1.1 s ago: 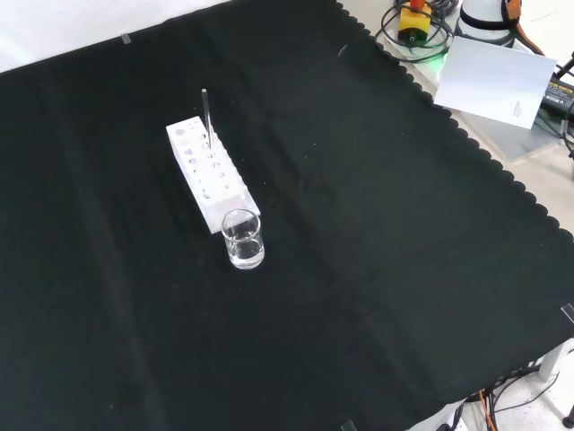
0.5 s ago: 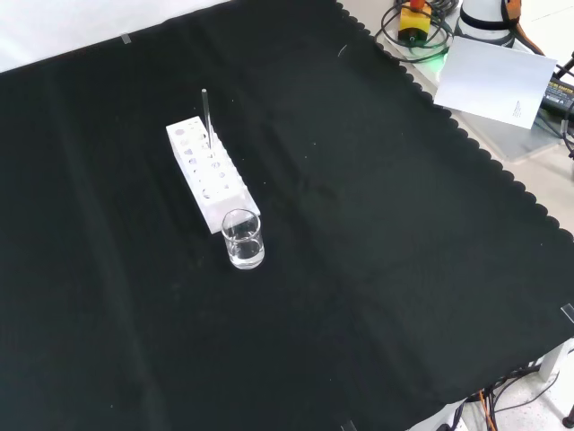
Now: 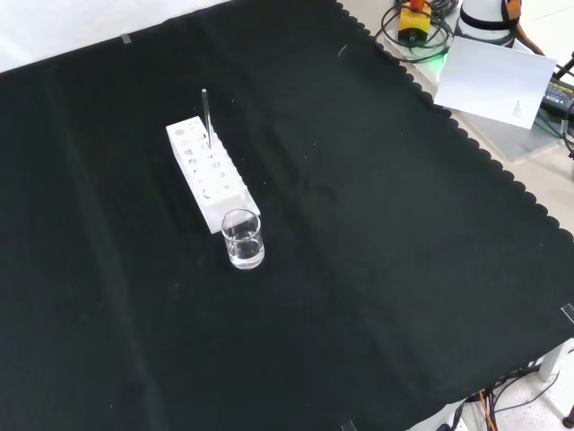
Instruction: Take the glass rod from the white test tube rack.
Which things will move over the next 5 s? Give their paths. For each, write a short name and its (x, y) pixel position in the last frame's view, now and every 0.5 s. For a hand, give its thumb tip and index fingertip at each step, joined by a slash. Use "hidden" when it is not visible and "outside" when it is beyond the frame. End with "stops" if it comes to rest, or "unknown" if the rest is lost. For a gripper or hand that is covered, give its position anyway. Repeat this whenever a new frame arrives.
white robot hand: outside outside outside outside outside (247, 17)/(187, 9) (234, 35)/(175, 31) (229, 51)/(175, 49) (226, 67)/(178, 67) (228, 76)/(184, 78) (228, 90)/(185, 93)

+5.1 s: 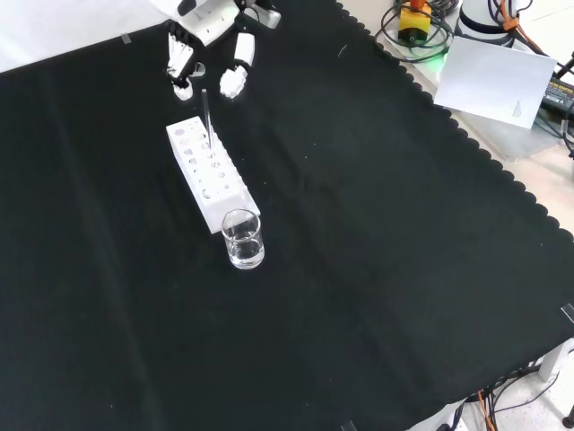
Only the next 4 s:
glass rod: (210, 145) (210, 145) (210, 145) (210, 145) (210, 145) (208, 139) (206, 123) (209, 104) (213, 86)
white robot hand: (228, 92)/(186, 96) (225, 100)/(186, 102) (222, 101)/(187, 103) (219, 103)/(192, 105) (214, 105)/(197, 106) (210, 100)/(198, 101) (210, 85)/(198, 85) (216, 67)/(205, 64) (226, 48)/(213, 43)

